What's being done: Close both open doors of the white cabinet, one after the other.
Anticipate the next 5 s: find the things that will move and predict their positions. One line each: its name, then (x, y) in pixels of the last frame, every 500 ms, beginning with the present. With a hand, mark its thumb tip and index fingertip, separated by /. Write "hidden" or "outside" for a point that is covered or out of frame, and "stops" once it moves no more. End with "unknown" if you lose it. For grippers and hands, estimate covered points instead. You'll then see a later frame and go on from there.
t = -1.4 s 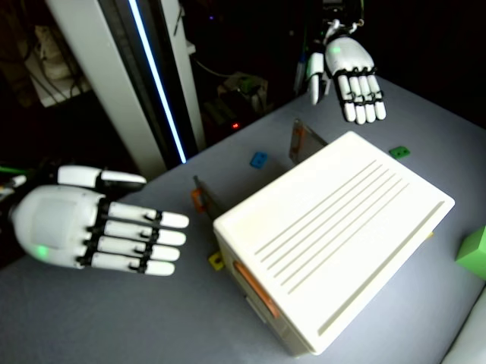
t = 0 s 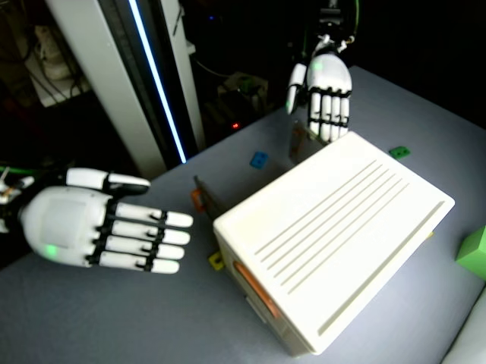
translucent cabinet door with orange handle: (306, 148) (301, 153) (297, 159) (294, 162) hidden hidden hidden hidden hidden hidden hidden
translucent cabinet door with orange handle: (210, 206) (210, 206) (210, 206) (210, 206) (210, 206) (210, 206) (213, 204) (224, 197) (229, 194) (237, 193) hidden
left robot hand: (149, 184)/(191, 221) (149, 185)/(191, 222) (149, 185)/(191, 222) (149, 185)/(191, 223) (149, 186)/(191, 223) (149, 180)/(193, 215) (151, 168)/(197, 197) (160, 161)/(208, 185) (170, 153)/(219, 174) (179, 150)/(230, 167) (190, 149)/(241, 164)
right robot hand: (289, 113)/(314, 136) (281, 117)/(302, 143) (274, 121)/(290, 150) (269, 124)/(282, 155) (267, 126)/(279, 156) (271, 123)/(284, 152) (283, 111)/(303, 138) (305, 103)/(336, 123) (308, 102)/(341, 122) stops

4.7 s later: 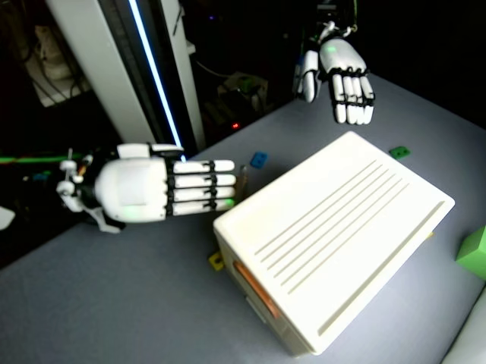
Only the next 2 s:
left robot hand: (183, 149)/(234, 165) (194, 149)/(245, 164) (195, 151)/(247, 166) (183, 154)/(234, 175) (156, 177)/(199, 212)
right robot hand: (310, 102)/(341, 123) (309, 101)/(340, 122) (309, 100)/(341, 122) (309, 100)/(342, 120) (321, 98)/(365, 111)

